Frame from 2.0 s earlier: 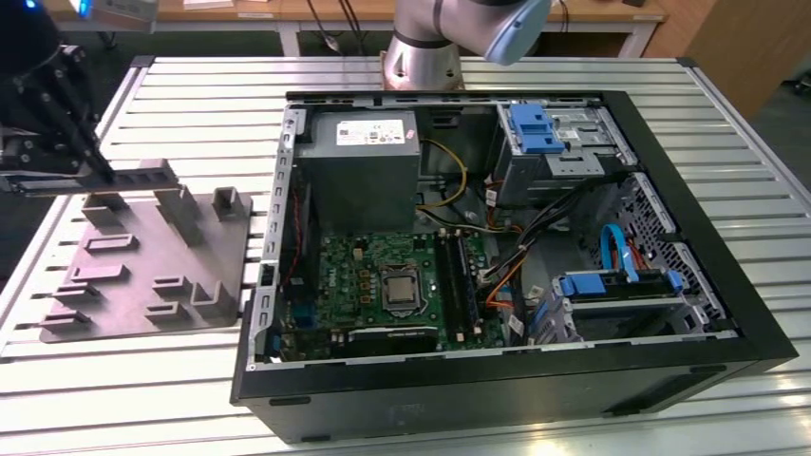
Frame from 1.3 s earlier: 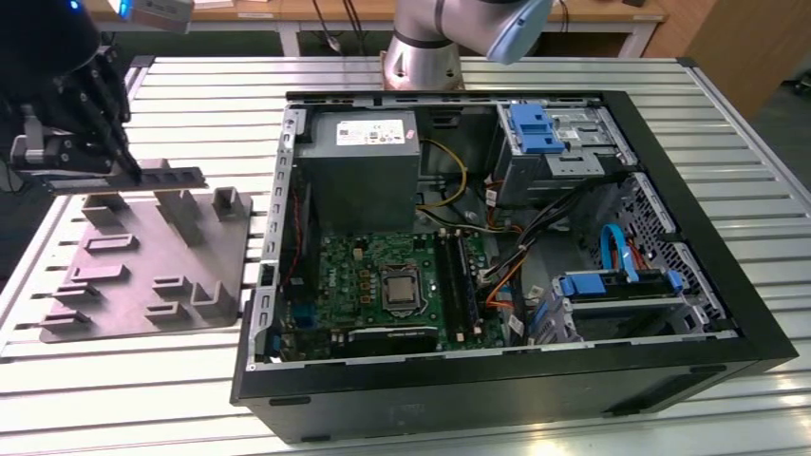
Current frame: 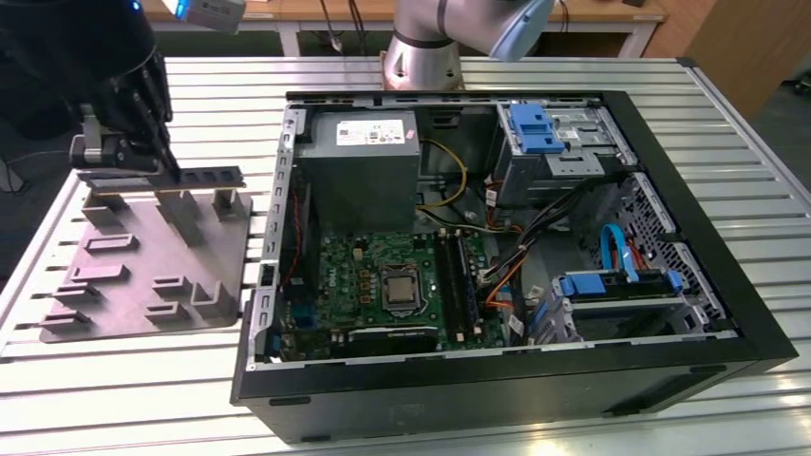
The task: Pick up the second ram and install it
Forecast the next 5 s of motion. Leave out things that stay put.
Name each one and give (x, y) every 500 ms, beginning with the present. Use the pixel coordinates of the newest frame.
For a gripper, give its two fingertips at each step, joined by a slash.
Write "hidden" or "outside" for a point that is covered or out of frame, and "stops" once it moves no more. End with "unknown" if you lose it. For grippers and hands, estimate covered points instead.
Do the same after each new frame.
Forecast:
RAM stick: (166, 180) (181, 179) (197, 179) (212, 179) (227, 177) (243, 177) (258, 177) (272, 177) (287, 177) (303, 176) (323, 176)
gripper: (172, 190)/(171, 194) (185, 190)/(185, 193) (205, 189)/(204, 193) (221, 188)/(220, 192) (237, 187)/(236, 191) (252, 187)/(252, 190) (269, 186)/(268, 189) (281, 185)/(281, 189) (295, 185)/(295, 188) (311, 184)/(311, 188) (328, 184)/(328, 188)

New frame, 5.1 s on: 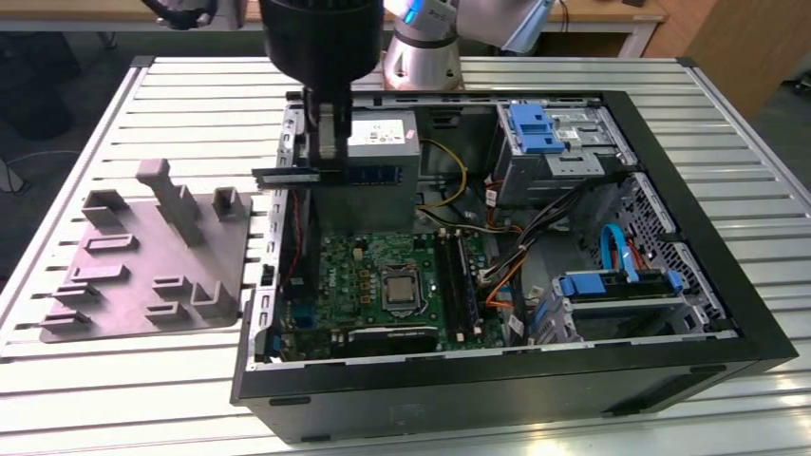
RAM stick: (327, 176) (339, 176) (352, 177) (364, 177) (375, 178) (382, 183) (388, 188) (395, 192) (400, 196) (401, 200) (404, 202)
gripper: (332, 184)/(332, 188) (348, 184)/(348, 188) (361, 184)/(361, 188) (372, 184)/(372, 188) (380, 185)/(381, 188) (386, 187)/(386, 191) (394, 190)/(395, 193) (401, 195)/(401, 198) (407, 203)/(408, 206) stops

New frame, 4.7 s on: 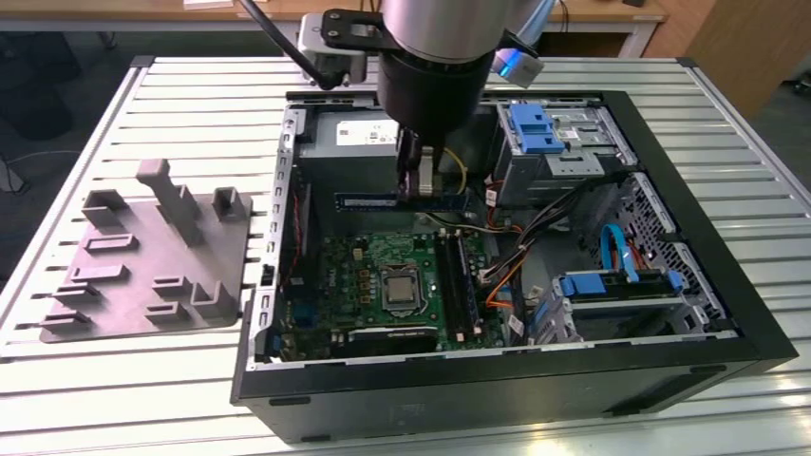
RAM stick: (402, 201) (406, 202) (411, 202) (415, 203) (417, 205) (417, 209) (417, 213) stops
gripper: (409, 208)/(409, 211) (409, 208)/(409, 211) (414, 209)/(414, 213) (422, 208)/(423, 212) (423, 212)/(423, 215) (423, 216)/(423, 219) (423, 219)/(423, 222) stops

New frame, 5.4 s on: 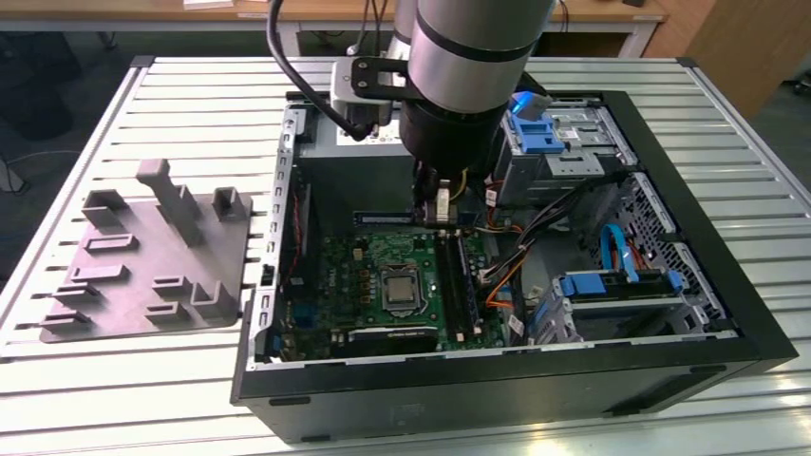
RAM stick: (417, 218) (417, 219) (417, 221) (417, 222) (417, 224) (417, 229) (418, 235) (418, 241) (418, 245) stops
gripper: (422, 224)/(423, 227) (422, 225)/(423, 228) (422, 226)/(422, 229) (422, 227)/(422, 230) (422, 229)/(422, 232) (422, 231)/(422, 235) (422, 235)/(422, 239) (423, 247)/(423, 250) stops

